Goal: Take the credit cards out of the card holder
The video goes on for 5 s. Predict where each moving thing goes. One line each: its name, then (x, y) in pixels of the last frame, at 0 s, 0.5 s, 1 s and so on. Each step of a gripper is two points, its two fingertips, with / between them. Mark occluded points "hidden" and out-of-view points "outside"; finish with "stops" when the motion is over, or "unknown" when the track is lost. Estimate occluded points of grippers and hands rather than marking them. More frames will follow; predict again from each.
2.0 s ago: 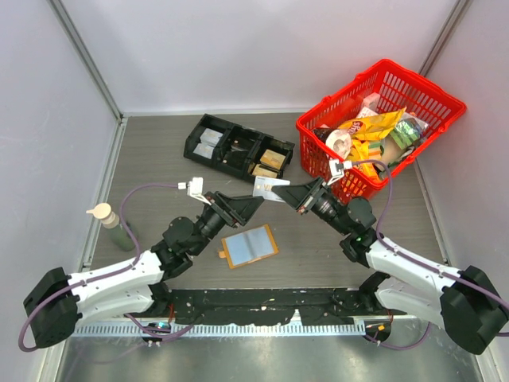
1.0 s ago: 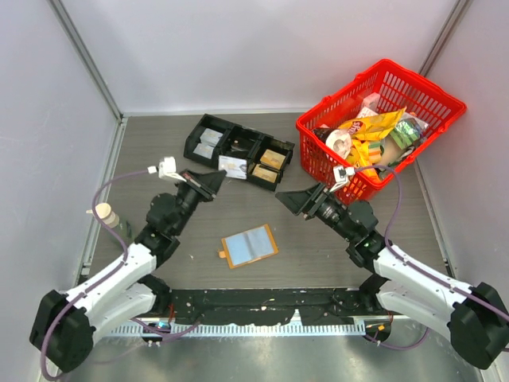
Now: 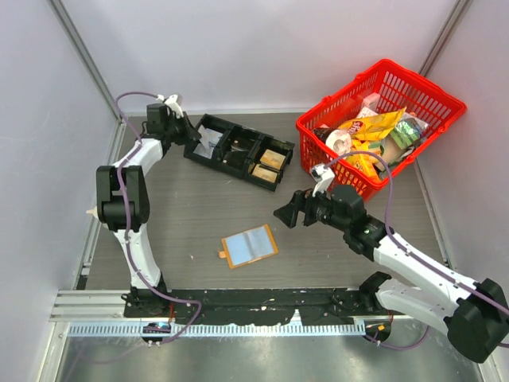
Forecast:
robot's left gripper: (200, 136)/(200, 136) (200, 144)/(207, 142) (177, 123)/(196, 118) (218, 194)/(233, 193) (228, 240)/(239, 240) (232, 247)/(237, 247) (235, 245)/(240, 245) (226, 243)/(231, 242) (220, 241)/(225, 240) stops
robot's right gripper: (275, 212)/(292, 205) (271, 211)/(288, 203) (274, 215)/(292, 209) (262, 234)/(277, 228) (262, 240)/(273, 236) (262, 240)/(269, 238) (257, 237)/(263, 235) (245, 242)/(251, 240) (244, 245)/(258, 239) (242, 244)/(258, 235) (237, 248)/(250, 239)

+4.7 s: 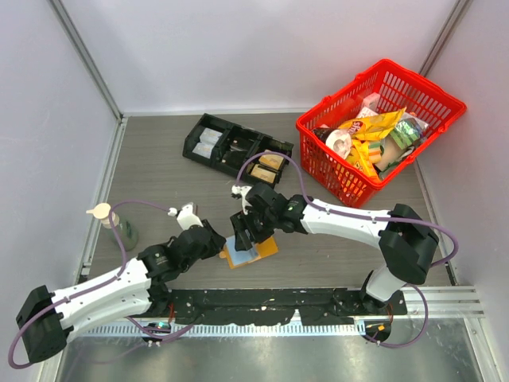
robot's left gripper: (219, 241)/(224, 239) (218, 241)/(223, 239) (213, 239)/(218, 237) (219, 246)/(225, 244) (225, 242)/(237, 238) (225, 240)/(241, 234) (228, 240)/(243, 235) (227, 241)/(243, 235) (232, 237)/(246, 232) (253, 226)/(266, 221) (250, 222)/(260, 217)
robot's right gripper: (237, 248)/(250, 239) (234, 252)/(246, 243) (231, 259)/(243, 250) (245, 247)/(258, 240) (251, 240)/(265, 234) (255, 241)/(270, 235) (258, 242)/(273, 237) (258, 241)/(272, 236) (258, 242)/(272, 238) (267, 229)/(282, 225) (262, 230)/(270, 228)

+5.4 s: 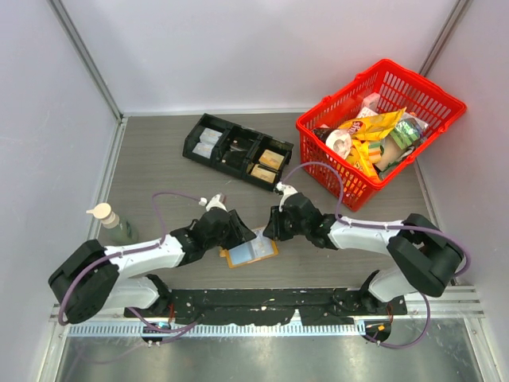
white credit card: (260, 243) (258, 244) (258, 244) (258, 243) (257, 241) (254, 242) (247, 245) (238, 249) (233, 248) (233, 246) (232, 240)
orange card holder with blue sleeves: (250, 247) (248, 247) (248, 247) (247, 245) (247, 243) (246, 246) (243, 248) (238, 250) (233, 250) (237, 248) (239, 246)
robot's left gripper: (247, 238)/(254, 235) (248, 243)/(254, 240) (249, 242)/(255, 239) (250, 239)/(253, 237) (255, 236)/(257, 233) (250, 236)/(250, 236) (243, 242)/(243, 242) (231, 245)/(231, 245) (229, 244)/(229, 244) (231, 243)/(231, 243) (220, 242)/(220, 242)
robot's right gripper: (264, 233)/(267, 232) (265, 238)/(266, 237) (265, 238)/(266, 237) (264, 238)/(265, 237) (263, 237)/(265, 237) (262, 238)/(263, 237) (265, 239)/(266, 238) (265, 236)/(266, 236) (252, 235)/(254, 234) (245, 245)/(247, 245) (252, 242)/(253, 242)

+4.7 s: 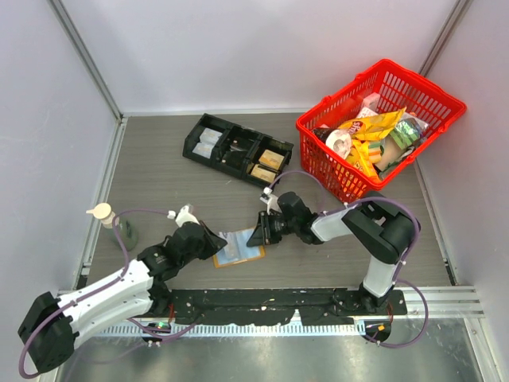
white credit card: (229, 246) (234, 235) (246, 225) (255, 228) (257, 222) (258, 199) (259, 182) (261, 180) (259, 180) (228, 161) (206, 140)
robot's left gripper: (225, 241)/(225, 241) (225, 232)/(225, 232) (244, 221)/(244, 221) (256, 228)/(256, 228) (251, 214)/(256, 227) (229, 187)/(251, 194) (235, 182)/(246, 179) (245, 181)/(249, 179) (247, 178)/(247, 178) (216, 159)/(216, 159) (199, 135)/(199, 135)
robot's right gripper: (248, 244)/(250, 244) (256, 237)/(260, 236) (258, 221)/(264, 203) (260, 228)/(260, 214) (259, 222)/(259, 222) (264, 189)/(264, 189) (269, 180)/(269, 180) (270, 177)/(270, 177) (270, 179)/(270, 179) (277, 185)/(286, 182) (298, 191)/(316, 183)

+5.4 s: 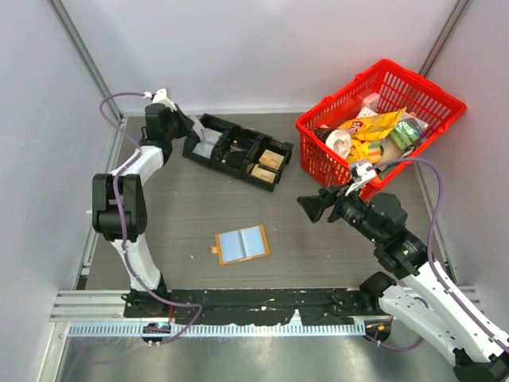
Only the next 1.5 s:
white credit card: (196, 127) (209, 140) (210, 137) (210, 135)
robot's left gripper: (194, 122)/(194, 122) (199, 142)/(208, 139) (160, 125)/(184, 116) (123, 170)/(151, 157)
robot's right gripper: (299, 197)/(319, 189) (297, 202)/(317, 192) (328, 191)/(354, 186) (380, 190)/(411, 194)

